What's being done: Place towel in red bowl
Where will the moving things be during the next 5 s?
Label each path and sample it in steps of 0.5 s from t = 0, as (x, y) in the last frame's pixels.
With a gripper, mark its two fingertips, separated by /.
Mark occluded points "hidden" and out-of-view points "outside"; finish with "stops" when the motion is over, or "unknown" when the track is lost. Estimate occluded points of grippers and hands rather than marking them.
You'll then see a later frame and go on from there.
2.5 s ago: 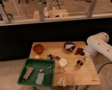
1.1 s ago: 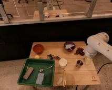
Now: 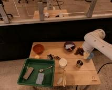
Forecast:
robot's right gripper: (85, 60)/(83, 48) (77, 53)/(76, 42) (72, 50)/(71, 40) (71, 49)/(70, 39) (70, 50)/(70, 40) (70, 48)/(70, 42) (67, 47)/(68, 41) (68, 47)/(68, 42) (68, 48)/(68, 43) (68, 50)/(68, 44) (68, 50)/(68, 45)

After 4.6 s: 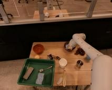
light blue towel: (69, 46) (69, 47) (69, 46) (69, 45) (67, 43) (60, 40) (50, 38) (45, 38) (45, 38) (44, 39) (42, 41)
robot's right gripper: (68, 50)/(68, 45) (67, 50)/(68, 45) (67, 48)/(67, 47) (68, 47)/(68, 46) (68, 43)/(68, 43) (62, 41)/(62, 40) (52, 39)/(52, 38) (47, 39)/(46, 38) (47, 39)/(46, 38) (46, 39)/(46, 39) (44, 42)/(44, 41)

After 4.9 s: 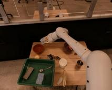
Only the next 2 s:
light blue towel: (43, 40) (40, 44) (37, 47) (37, 49) (36, 49)
robot's right gripper: (45, 41)/(44, 41) (42, 44)/(41, 44) (39, 48)/(39, 47) (39, 51)/(37, 48) (41, 54)/(35, 45)

